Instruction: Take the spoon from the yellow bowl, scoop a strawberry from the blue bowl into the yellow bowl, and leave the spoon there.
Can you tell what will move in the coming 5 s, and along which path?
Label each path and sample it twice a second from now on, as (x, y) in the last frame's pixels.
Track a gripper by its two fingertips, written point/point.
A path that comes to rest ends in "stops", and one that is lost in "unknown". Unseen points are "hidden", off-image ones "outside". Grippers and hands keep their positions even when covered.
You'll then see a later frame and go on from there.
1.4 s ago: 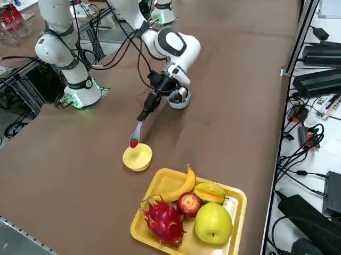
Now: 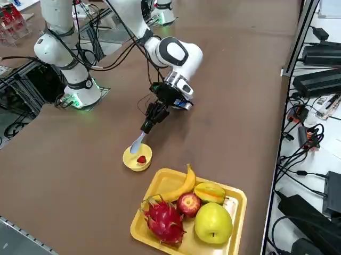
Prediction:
light blue spoon: (138, 143) (139, 139) (142, 136) (146, 135) (150, 133) (146, 141) (142, 148) (139, 153) stops
gripper: (145, 131)/(144, 131) (147, 132)/(146, 132) (151, 110)/(151, 110) (155, 103)/(155, 103) (154, 118)/(154, 118) (147, 129)/(148, 129) (144, 134)/(145, 135) (141, 141)/(144, 143) (143, 137)/(149, 143) (149, 133)/(154, 137) (161, 116)/(166, 116)

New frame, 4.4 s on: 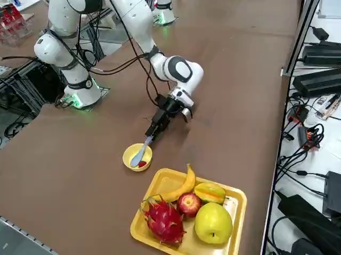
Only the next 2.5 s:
gripper: (147, 135)/(152, 139) (159, 121)/(163, 122) (164, 100)/(170, 98) (160, 79)/(170, 73) (158, 66)/(172, 53) (165, 45)/(179, 31)

